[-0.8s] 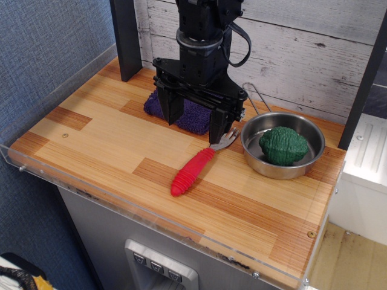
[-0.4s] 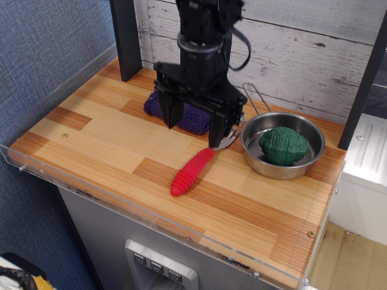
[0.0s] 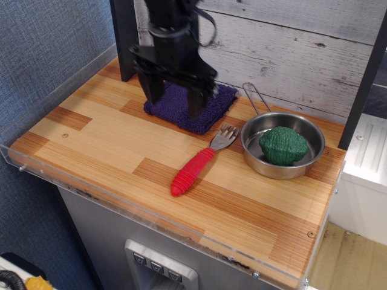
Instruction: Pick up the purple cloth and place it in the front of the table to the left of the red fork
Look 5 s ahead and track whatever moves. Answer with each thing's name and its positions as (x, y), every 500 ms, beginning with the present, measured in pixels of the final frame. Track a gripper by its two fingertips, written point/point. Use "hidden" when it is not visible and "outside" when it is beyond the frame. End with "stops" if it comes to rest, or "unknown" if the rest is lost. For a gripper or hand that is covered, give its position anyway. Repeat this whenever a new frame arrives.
purple cloth: (191, 103) (191, 103) (191, 103) (191, 103) (191, 103) (191, 103) (182, 111) (161, 129) (137, 153) (128, 164) (128, 164)
black robot gripper: (154, 103)/(195, 119) (154, 95)/(191, 105) (161, 88)/(196, 96) (177, 87)/(210, 96) (179, 93)/(210, 102) (179, 94)/(210, 104) (170, 102)/(202, 113) (150, 118)/(181, 131) (125, 143)/(158, 158) (115, 155)/(150, 169) (120, 135)/(157, 149)

